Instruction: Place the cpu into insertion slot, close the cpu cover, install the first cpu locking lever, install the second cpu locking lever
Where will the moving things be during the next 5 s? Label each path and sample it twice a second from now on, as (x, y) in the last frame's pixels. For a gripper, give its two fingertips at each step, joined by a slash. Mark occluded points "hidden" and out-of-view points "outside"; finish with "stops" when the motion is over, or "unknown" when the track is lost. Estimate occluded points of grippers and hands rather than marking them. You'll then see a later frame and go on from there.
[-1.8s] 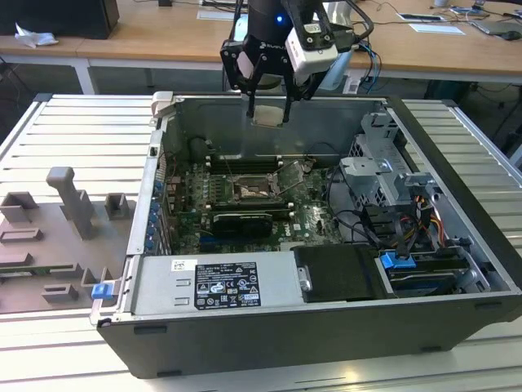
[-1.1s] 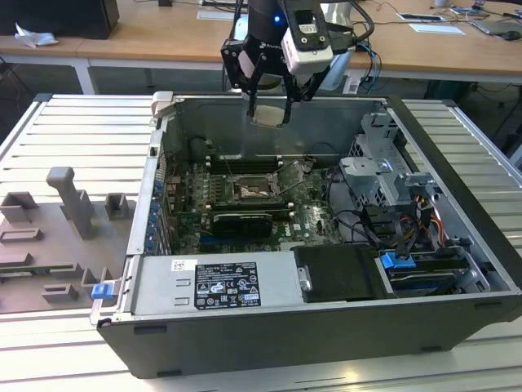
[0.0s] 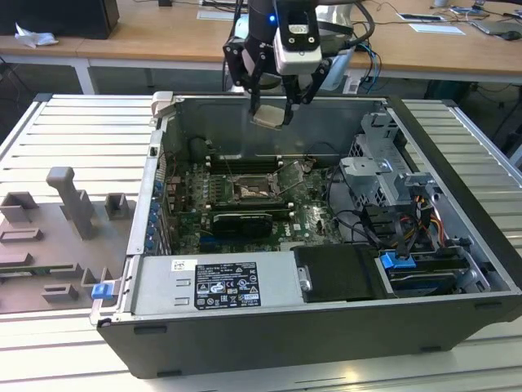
gripper: (285, 125)/(257, 117) (285, 127)/(258, 118) (285, 131)/(258, 122) (285, 132)/(259, 122) (286, 133)/(260, 122) (286, 134)/(261, 122) (285, 135)/(262, 122) (285, 136)/(264, 122) (285, 137)/(265, 123) stops

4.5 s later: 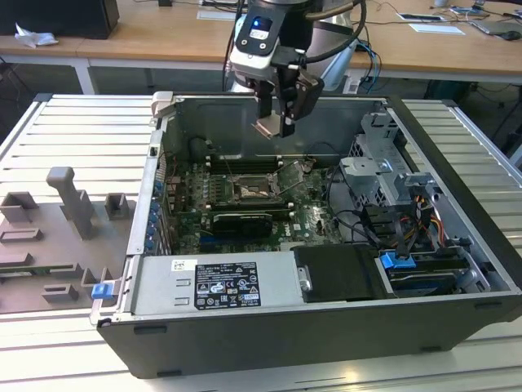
square silver CPU: (271, 126) (271, 126) (272, 127) (273, 128) (273, 128) (273, 129) (273, 131) (272, 133) (271, 136) (270, 139) (269, 142)
gripper: (285, 138)/(266, 123) (284, 140)/(268, 124) (283, 141)/(269, 124) (282, 143)/(271, 125) (281, 144)/(272, 126) (280, 145)/(273, 127) (279, 147)/(272, 129) (279, 149)/(272, 131) (277, 151)/(271, 133) (276, 154)/(270, 136) (275, 156)/(269, 139)

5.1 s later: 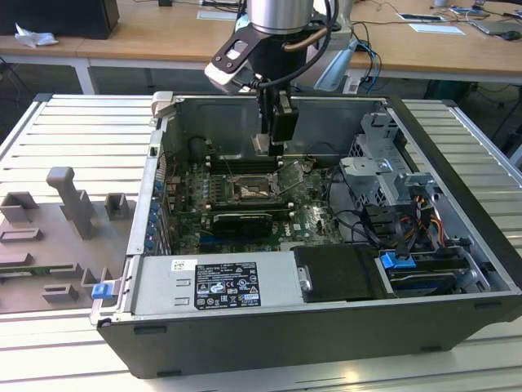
square silver CPU: (269, 142) (268, 144) (267, 146) (267, 147) (266, 149) (265, 154) (265, 158) (265, 162) (263, 165) (259, 168) (257, 170)
gripper: (275, 157)/(269, 139) (273, 160)/(267, 142) (272, 161)/(266, 144) (272, 163)/(266, 145) (271, 165)/(265, 147) (271, 168)/(265, 150) (270, 172)/(264, 154) (269, 176)/(265, 158) (267, 179)/(263, 162) (262, 182)/(258, 164) (261, 184)/(257, 167)

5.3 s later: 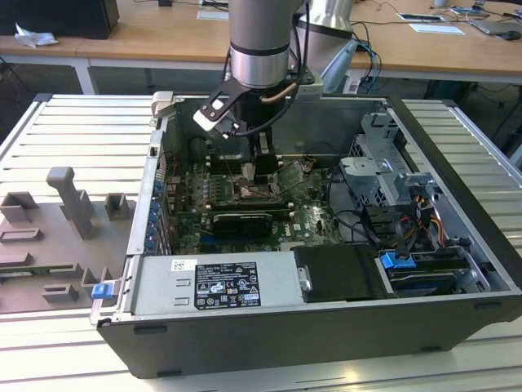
square silver CPU: (257, 171) (256, 174) (256, 175) (255, 176) (254, 176) (254, 177) (254, 178) (254, 179) stops
gripper: (260, 185)/(257, 168) (260, 188)/(256, 170) (259, 189)/(256, 172) (258, 190)/(255, 173) (256, 189)/(253, 172) (255, 190)/(252, 174) (255, 192)/(252, 175) (254, 194)/(252, 177) stops

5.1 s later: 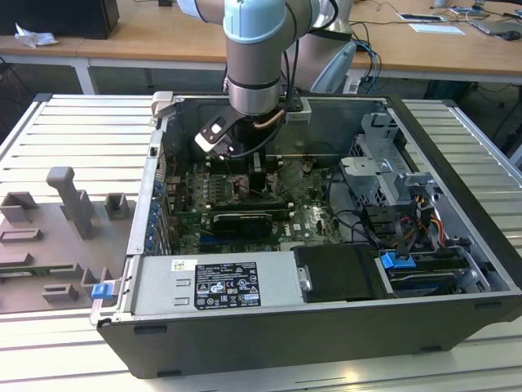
gripper: (256, 197)/(253, 181) (256, 199)/(254, 182) (256, 199)/(254, 182) (256, 199)/(254, 182) (256, 200)/(254, 180) (256, 198)/(254, 179) (256, 196)/(254, 177) (255, 192)/(254, 180) (254, 185)/(254, 185) stops

